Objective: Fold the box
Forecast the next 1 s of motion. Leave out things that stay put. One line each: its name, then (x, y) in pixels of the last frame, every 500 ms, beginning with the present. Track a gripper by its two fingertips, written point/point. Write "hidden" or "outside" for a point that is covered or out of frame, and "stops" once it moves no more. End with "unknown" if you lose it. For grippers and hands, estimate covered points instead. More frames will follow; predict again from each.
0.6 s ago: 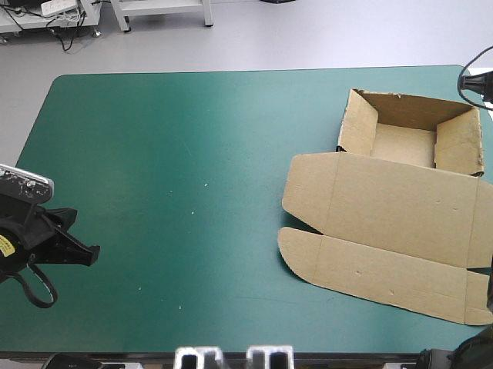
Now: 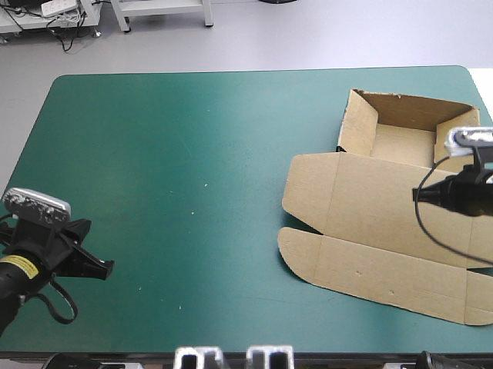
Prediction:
left gripper: (112, 266)/(89, 224) (127, 310)/(111, 262) (132, 324)/(117, 275)
right gripper: (414, 194)/(491, 189) (397, 267)/(487, 253) (387, 288)/(482, 274)

